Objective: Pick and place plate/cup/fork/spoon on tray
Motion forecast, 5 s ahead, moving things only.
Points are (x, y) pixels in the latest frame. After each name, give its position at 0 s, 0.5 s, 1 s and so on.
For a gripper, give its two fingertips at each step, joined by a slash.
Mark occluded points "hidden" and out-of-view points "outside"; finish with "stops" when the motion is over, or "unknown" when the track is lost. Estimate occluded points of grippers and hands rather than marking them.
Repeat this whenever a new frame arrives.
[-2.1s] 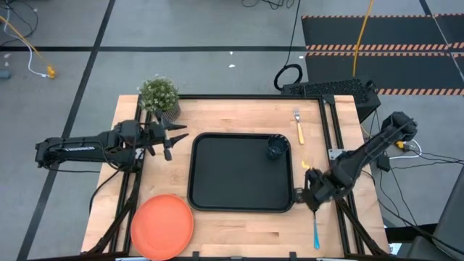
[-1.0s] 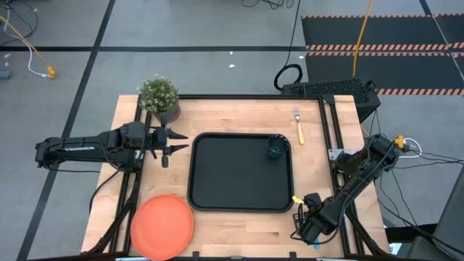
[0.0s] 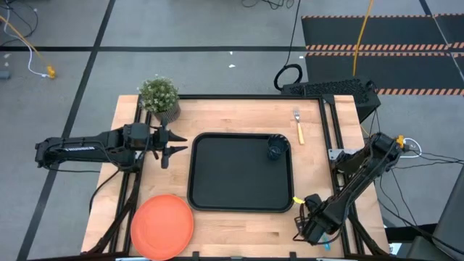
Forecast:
blue-handled spoon: (321, 226) (277, 194) (235, 169) (217, 175) (216, 179) stops
robot's left gripper: (187, 141)/(188, 147) (188, 141)/(188, 147) (188, 139)/(188, 146) (188, 137)/(188, 144) (187, 137)/(188, 144) (187, 137)/(188, 144) (188, 137)/(188, 144) (188, 128)/(189, 135) (185, 116)/(187, 123) stops
robot's right gripper: (317, 220)/(317, 220) (273, 194)/(273, 194) (231, 166)/(231, 166) (212, 172)/(213, 171) (208, 169)/(213, 164) (236, 142)/(241, 135) (292, 110)/(301, 108) (294, 108)/(302, 106) (297, 119)/(303, 118) (298, 123)/(302, 122) (296, 111)/(297, 111)

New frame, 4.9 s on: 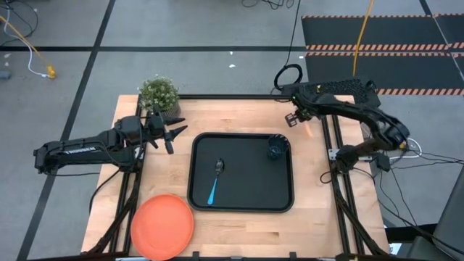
peach-handled fork: (303, 120) (264, 133) (228, 146) (213, 157) (215, 165) stops
robot's left gripper: (185, 119)/(188, 126) (185, 119)/(188, 126) (185, 119)/(188, 126) (186, 120)/(188, 127) (186, 120)/(188, 127) (186, 123)/(188, 129) (191, 135)/(191, 142) (189, 151)/(188, 158) (187, 173)/(186, 180) (167, 179)/(168, 186) (169, 185)/(169, 191)
robot's right gripper: (299, 115)/(299, 115) (273, 107)/(273, 106) (223, 143)/(223, 143) (209, 154)/(209, 154) (206, 156)/(208, 154) (208, 157)/(210, 150) (228, 147)/(231, 138) (228, 161)/(229, 152) (226, 153)/(226, 142) (232, 159)/(231, 147) (234, 167)/(232, 156)

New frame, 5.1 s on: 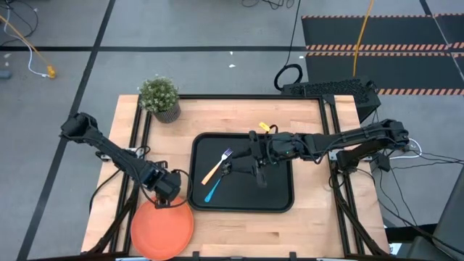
orange plate: (162, 227) (162, 227) (163, 223) (163, 223) (169, 224) (177, 223) (202, 208) (217, 203) (232, 189) (247, 174) (251, 173)
robot's left gripper: (168, 185)/(169, 192) (169, 187)/(169, 197) (167, 187)/(167, 196) (166, 188)/(166, 196) (165, 194)/(166, 195) (174, 195)/(174, 195) (192, 177)/(192, 177) (209, 174)/(209, 174) (225, 159)/(225, 159) (236, 142)/(237, 144) (231, 145)/(232, 149)
robot's right gripper: (234, 168)/(232, 157) (234, 169)/(233, 158) (234, 166)/(233, 155) (234, 166)/(234, 155) (234, 163)/(234, 152) (234, 163)/(234, 152) (248, 162)/(248, 150) (251, 158)/(252, 147) (252, 160)/(254, 148) stops

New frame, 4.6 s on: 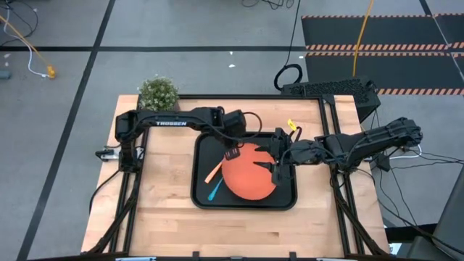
robot's left gripper: (235, 142)/(236, 145) (229, 146)/(229, 149) (206, 150)/(206, 153) (205, 153)/(205, 156) (216, 137)/(215, 140) (232, 109)/(233, 112) (227, 124)/(228, 128) (202, 136)/(203, 140) (200, 141)/(201, 145) (213, 156)/(215, 159) (211, 162)/(215, 168)
robot's right gripper: (254, 160)/(255, 149) (256, 161)/(257, 150) (257, 162)/(259, 151) (259, 153)/(262, 143) (261, 130)/(268, 122) (274, 116)/(282, 108) (271, 132)/(277, 124) (271, 127)/(278, 119) (276, 117)/(283, 109) (291, 105)/(300, 98) (298, 103)/(307, 97)

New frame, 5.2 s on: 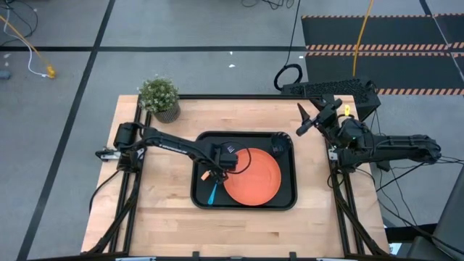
peach-handled fork: (218, 163) (217, 161) (216, 160) (211, 158) (210, 158) (210, 158) (210, 157) (220, 153) (234, 148) (246, 155) (251, 162)
robot's left gripper: (211, 161)/(215, 168) (209, 160)/(213, 167) (211, 163)/(211, 163) (207, 161)/(208, 161) (207, 158)/(210, 161) (206, 155)/(211, 160) (207, 158)/(209, 160) (208, 155)/(211, 157) (232, 148)/(233, 150) (247, 159)/(247, 161) (249, 165)/(249, 167)
robot's right gripper: (298, 103)/(307, 97) (297, 104)/(306, 98) (297, 104)/(306, 98) (297, 104)/(306, 98) (297, 105)/(306, 98) (297, 105)/(306, 98) (297, 105)/(306, 98) (297, 105)/(306, 98) (294, 109)/(302, 101) (271, 138)/(272, 127) (265, 152)/(264, 140)

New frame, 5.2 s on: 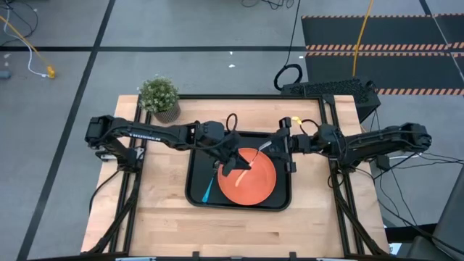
peach-handled fork: (252, 163) (251, 167) (246, 152) (244, 143) (244, 141) (243, 141) (238, 142) (221, 145) (208, 154) (204, 164) (204, 164)
robot's left gripper: (250, 166)/(250, 168) (249, 168)/(249, 170) (245, 167)/(245, 171) (233, 148)/(234, 154) (229, 141)/(230, 147) (227, 142)/(227, 143) (220, 147)/(220, 148) (199, 156)/(200, 157) (201, 172)/(202, 172) (199, 174)/(200, 173) (194, 176)/(195, 176)
robot's right gripper: (265, 152)/(263, 140) (262, 148)/(262, 146) (261, 141)/(261, 140) (260, 139)/(260, 139) (260, 137)/(260, 137) (260, 138)/(260, 137) (260, 136)/(260, 134) (269, 123)/(271, 116) (274, 120)/(276, 113) stops

